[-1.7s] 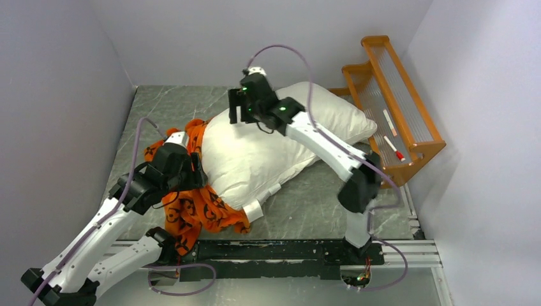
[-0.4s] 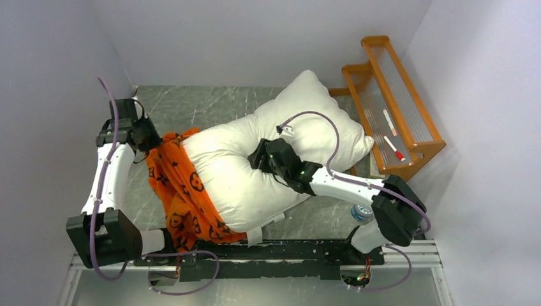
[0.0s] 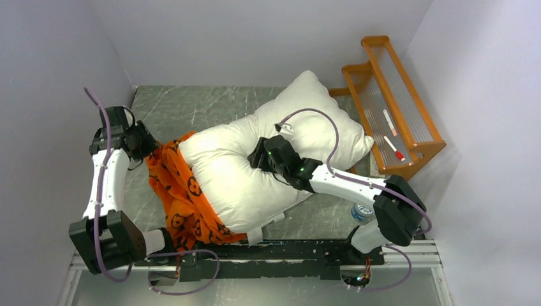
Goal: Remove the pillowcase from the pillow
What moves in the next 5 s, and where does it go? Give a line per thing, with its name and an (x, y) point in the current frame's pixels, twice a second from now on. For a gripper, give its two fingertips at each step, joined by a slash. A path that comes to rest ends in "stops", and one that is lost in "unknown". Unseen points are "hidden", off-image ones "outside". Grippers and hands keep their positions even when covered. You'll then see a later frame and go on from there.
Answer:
white pillow: (267, 160) (266, 159) (265, 156) (266, 150) (273, 130) (274, 126) (273, 127) (276, 123) stops
orange patterned pillowcase: (186, 196) (189, 200) (190, 202) (194, 204) (192, 187) (191, 182) (192, 182) (192, 175) (193, 172) (191, 172) (170, 165)
robot's left gripper: (151, 153)/(160, 147) (168, 166)/(182, 157) (193, 173)/(193, 173) (190, 174)/(190, 174) (172, 163)/(172, 163) (166, 158)/(185, 148) (191, 162)/(199, 161) (170, 158)/(170, 158) (187, 149)/(203, 151) (208, 160)/(209, 161) (139, 136)/(139, 136)
robot's right gripper: (249, 160)/(261, 162) (249, 152)/(263, 153) (244, 157)/(264, 146) (227, 203)/(233, 182) (229, 126)/(230, 126) (225, 134)/(226, 134) (224, 129)/(224, 129) (238, 113)/(238, 113) stops

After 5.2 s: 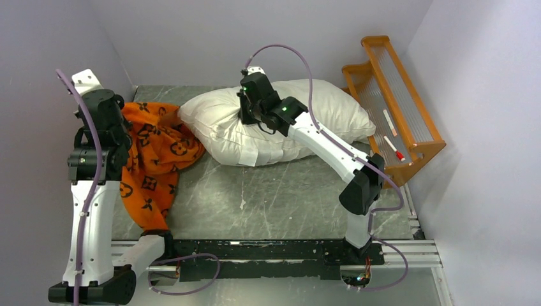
white pillow: (276, 122) (276, 121) (276, 119) (275, 121) (274, 129) (274, 139) (272, 145) (277, 148) (275, 151) (270, 157) (265, 164)
orange patterned pillowcase: (154, 158) (162, 172) (164, 172) (151, 170) (139, 171) (132, 175) (129, 176) (130, 176) stops
robot's left gripper: (109, 116)/(109, 116) (152, 144)/(152, 144) (168, 159)/(192, 154) (161, 169)/(171, 164) (125, 165)/(144, 152) (166, 140)/(189, 132) (189, 166)/(210, 161) (188, 154)/(210, 151) (189, 156)/(210, 153) (218, 171)/(219, 171) (196, 146)/(196, 146)
robot's right gripper: (242, 114)/(243, 114) (248, 113)/(248, 113) (252, 108)/(252, 108) (254, 109)/(254, 109) (233, 137)/(243, 135) (307, 77)/(334, 81) (295, 133)/(313, 132) (276, 194)/(292, 192) (304, 120)/(331, 125) (289, 150)/(290, 150) (278, 173)/(278, 173)

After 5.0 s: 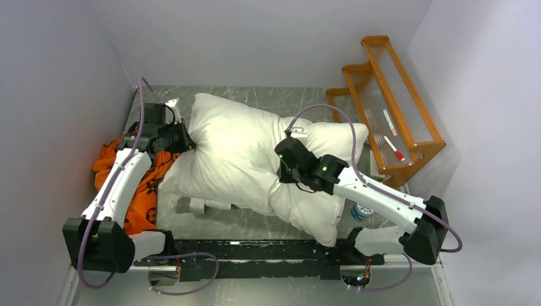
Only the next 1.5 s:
robot's left gripper: (196, 147)/(196, 147) (193, 168)/(193, 168) (167, 140)/(192, 137) (153, 120)/(181, 116)
robot's right gripper: (279, 173)/(280, 173) (287, 154)/(288, 154) (282, 134)/(307, 134) (297, 127)/(326, 128)

